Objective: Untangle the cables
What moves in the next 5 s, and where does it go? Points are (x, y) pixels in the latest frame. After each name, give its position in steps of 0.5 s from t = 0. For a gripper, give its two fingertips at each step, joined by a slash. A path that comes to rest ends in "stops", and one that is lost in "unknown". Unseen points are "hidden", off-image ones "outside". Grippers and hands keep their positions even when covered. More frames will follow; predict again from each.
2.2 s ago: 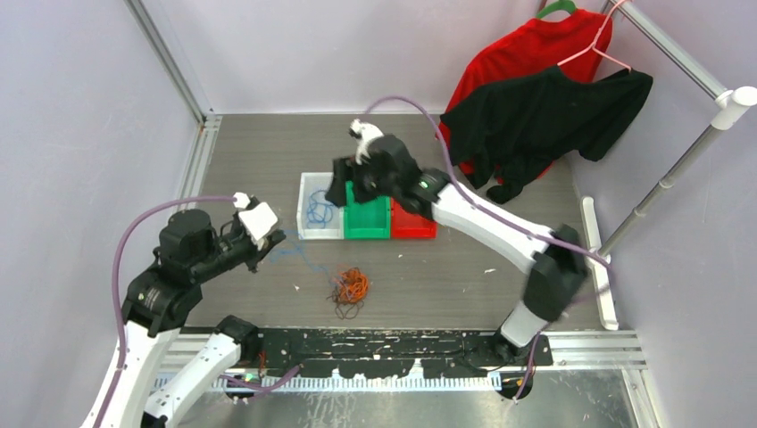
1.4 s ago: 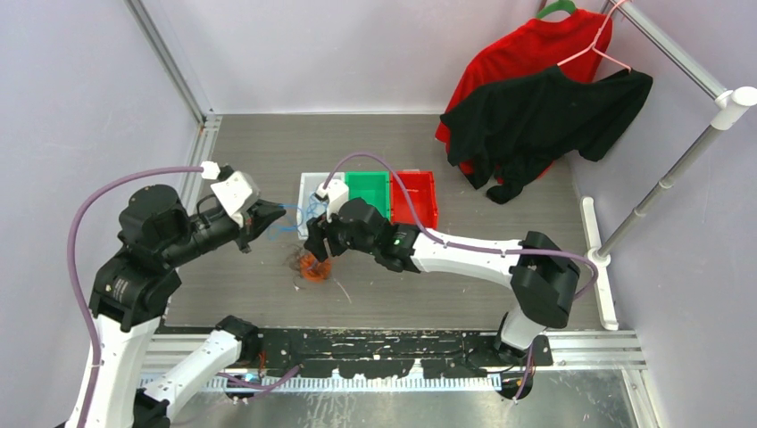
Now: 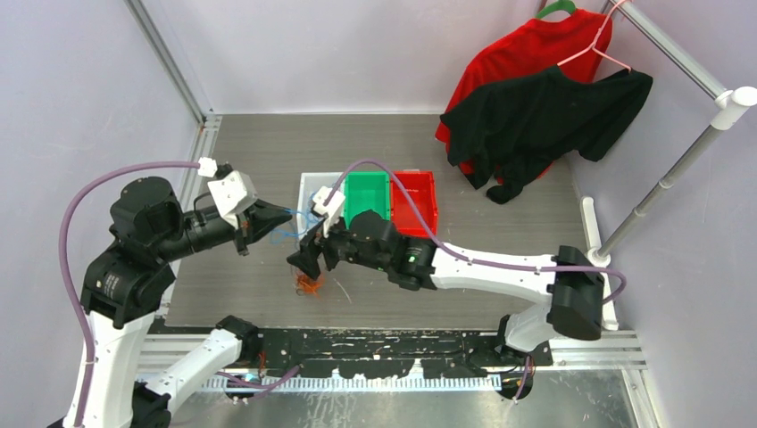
blue cable: (296, 232) (297, 227) (298, 222) (291, 196) (307, 178) (323, 192) (322, 187) (321, 187) (322, 200) (323, 206) (323, 206)
orange cable bundle: (309, 281) (316, 281) (322, 281) stops
dark brown cable: (310, 271) (321, 272) (331, 274) (338, 274) stops
dark brown cable: (311, 275) (321, 277) (331, 279) (337, 280) stops
robot's left gripper: (293, 211)/(294, 212) (291, 207)/(291, 209) (284, 186)/(284, 188) (267, 140)/(268, 142) (304, 143)/(305, 144) (322, 158)/(322, 158) (321, 156)/(321, 157) (313, 130)/(314, 131) (318, 164)/(318, 164) (319, 183)/(321, 187) (308, 158)/(324, 186)
robot's right gripper: (289, 257)/(308, 233) (286, 261)/(299, 248) (317, 269)/(329, 260) (344, 272)/(357, 264) (352, 247)/(375, 237) (373, 233)/(400, 226) (378, 231)/(405, 225) (379, 229)/(406, 224) (381, 229)/(407, 223) (384, 225)/(410, 221) (377, 225)/(403, 220)

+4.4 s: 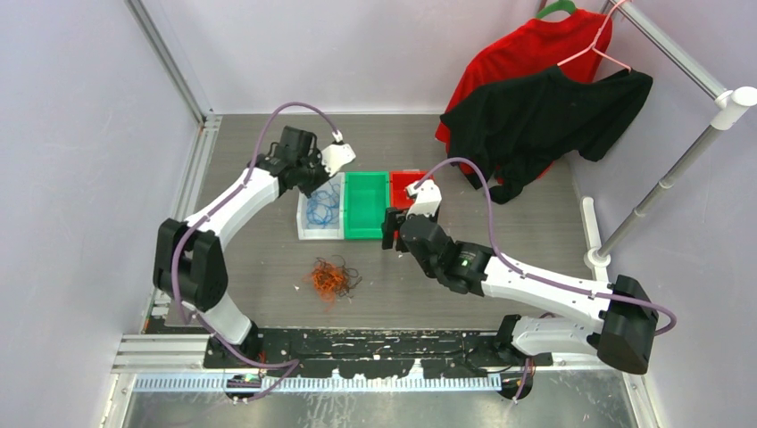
dark brown cable: (343, 275) (343, 275) (342, 275) (341, 273) (337, 271) (326, 263) (324, 259) (322, 251) (318, 249) (311, 258) (329, 251)
dark brown cable: (342, 280) (342, 280) (341, 280) (340, 279) (337, 277) (328, 273) (327, 271) (325, 268) (326, 270) (332, 293) (332, 293)
robot's left gripper: (320, 183)/(320, 184) (310, 162)/(325, 190) (285, 217)/(299, 244) (286, 244)/(296, 266) (293, 248)/(299, 266) (314, 246)/(316, 259) (317, 245)/(317, 246) (307, 232)/(307, 234) (308, 232)/(309, 233) (309, 226)/(310, 227) (307, 224)/(308, 225)
robot's right gripper: (384, 225)/(410, 221) (379, 225)/(406, 220) (342, 261)/(361, 252) (343, 272)/(345, 270) (338, 256)/(338, 256) (327, 251)/(327, 251) (327, 252)/(328, 251) (340, 236)/(357, 227) (315, 237)/(335, 222) (301, 247)/(320, 231) (328, 235)/(348, 219)

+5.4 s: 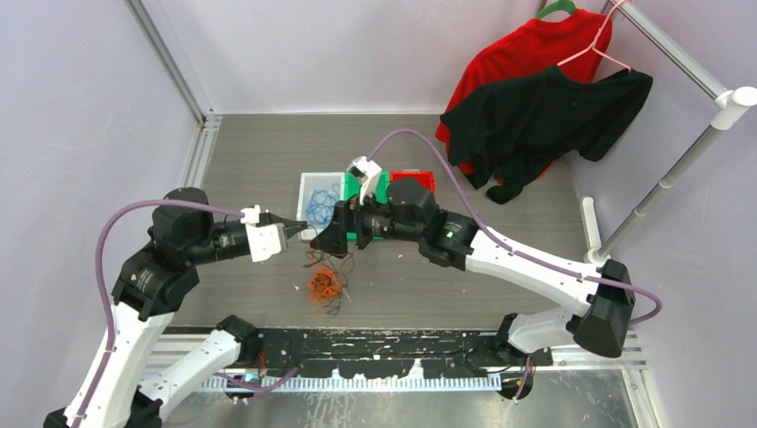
dark brown cable: (328, 255) (305, 257) (325, 239) (322, 236) (318, 234) (346, 215) (374, 194) (403, 174) (408, 194) (412, 212) (412, 212)
robot's left gripper: (309, 223)/(309, 224) (310, 222)/(311, 223) (307, 207)/(307, 208) (296, 193)/(297, 194) (301, 196)/(302, 197) (312, 204)/(312, 205) (312, 206)/(313, 209) (300, 190)/(316, 236) (294, 205)/(308, 248) (292, 213)/(306, 255) (290, 224)/(304, 261)
robot's right gripper: (311, 243)/(331, 227) (289, 249)/(307, 233) (290, 240)/(299, 234) (314, 257)/(322, 253) (340, 240)/(361, 226) (357, 235)/(376, 203) (329, 226)/(332, 222) (397, 183)/(397, 183) (415, 190)/(426, 189) (404, 188)/(427, 186) (349, 268)/(367, 258)

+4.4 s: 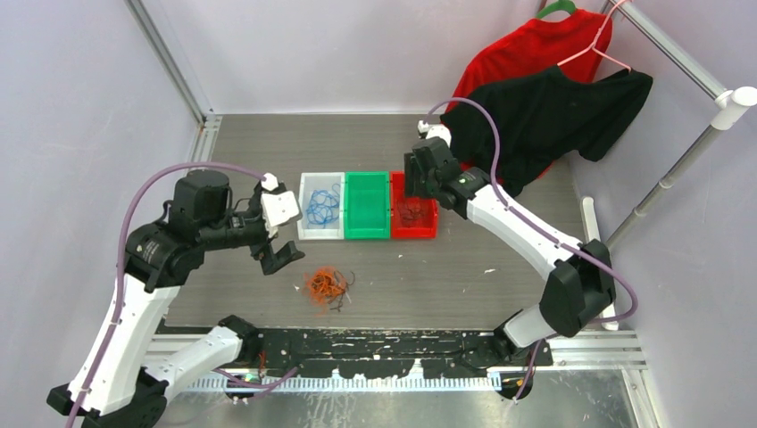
orange cable bundle: (324, 285) (324, 285) (324, 285) (326, 283) (332, 276) (331, 276) (325, 283) (327, 275) (328, 270) (331, 276) (335, 277)
dark brown cable: (337, 292) (337, 292) (337, 292) (340, 284) (339, 267) (330, 261) (320, 259) (316, 248) (314, 241) (312, 236) (309, 226)
robot's left gripper: (292, 211)/(306, 254) (290, 224)/(304, 261) (288, 225)/(301, 264) (289, 229)/(301, 268) (297, 238)/(311, 273) (307, 232)/(318, 263) (319, 242)/(320, 245) (316, 223)/(316, 224) (315, 210)/(315, 211) (311, 203)/(311, 204) (297, 179)/(297, 180)
robot's right gripper: (408, 187)/(430, 186) (350, 262)/(370, 252) (346, 273)/(357, 268) (353, 273)/(353, 273) (332, 224)/(332, 224) (323, 230)/(323, 230) (312, 225)/(312, 225) (339, 242)/(356, 227) (303, 247)/(320, 228) (297, 246)/(308, 236) (325, 266)/(336, 258)

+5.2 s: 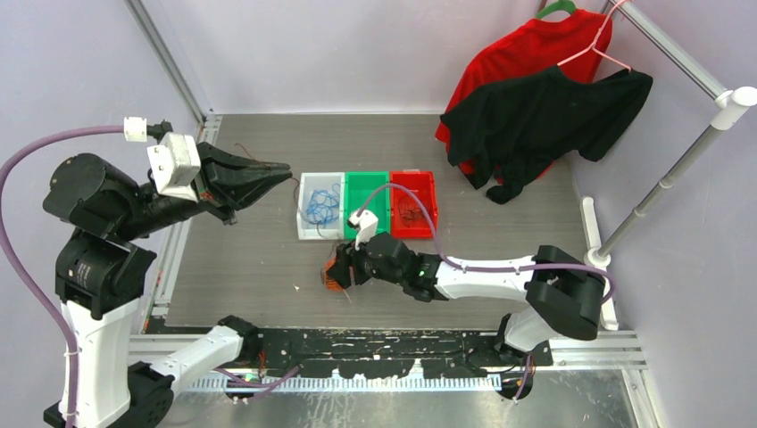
dark brown cable: (306, 219) (299, 232) (307, 219) (304, 227) (308, 222) (313, 217) (313, 214) (359, 198) (401, 192) (408, 196) (410, 205)
robot's left gripper: (293, 166)/(294, 167) (297, 172)/(298, 173) (300, 177)/(301, 178) (302, 182)/(302, 184) (308, 187)/(309, 188) (310, 187)/(310, 188) (311, 186)/(311, 187) (306, 187)/(312, 198) (294, 213)/(309, 239) (290, 217)/(305, 244) (290, 216)/(305, 244)
robot's right gripper: (328, 272)/(344, 261) (331, 250)/(354, 225) (312, 254)/(330, 226) (310, 228)/(326, 210) (317, 218)/(317, 218) (330, 217)/(347, 201) (309, 251)/(320, 222) (333, 199)/(333, 199) (404, 164)/(404, 164) (417, 167)/(417, 167) (418, 188)/(421, 188)

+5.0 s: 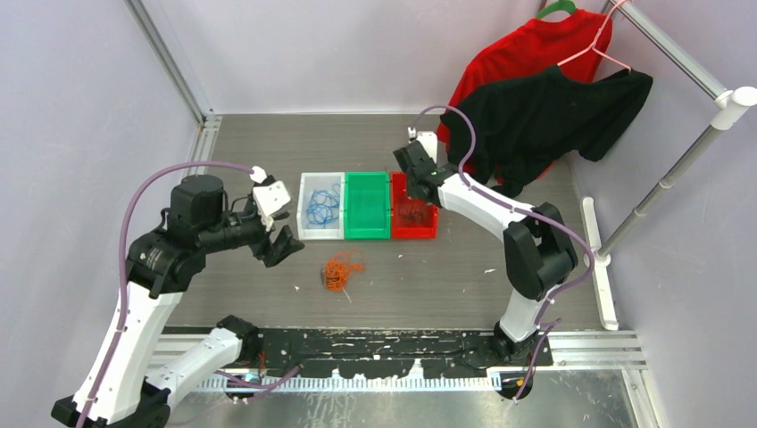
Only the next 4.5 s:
robot's left gripper: (290, 216)/(305, 244) (291, 215)/(305, 242) (292, 214)/(306, 242) (291, 214)/(304, 242) (290, 214)/(303, 243) (289, 215)/(302, 244) (288, 216)/(301, 245) (289, 220)/(302, 249) (290, 230)/(302, 256) (286, 240)/(297, 266)
robot's right gripper: (419, 189)/(421, 189) (412, 197)/(435, 197) (409, 169)/(432, 168) (411, 168)/(428, 167) (413, 170)/(424, 169) (419, 180)/(420, 180) (419, 198)/(419, 198) (406, 188)/(429, 187) (346, 251)/(368, 238) (346, 270)/(348, 269)

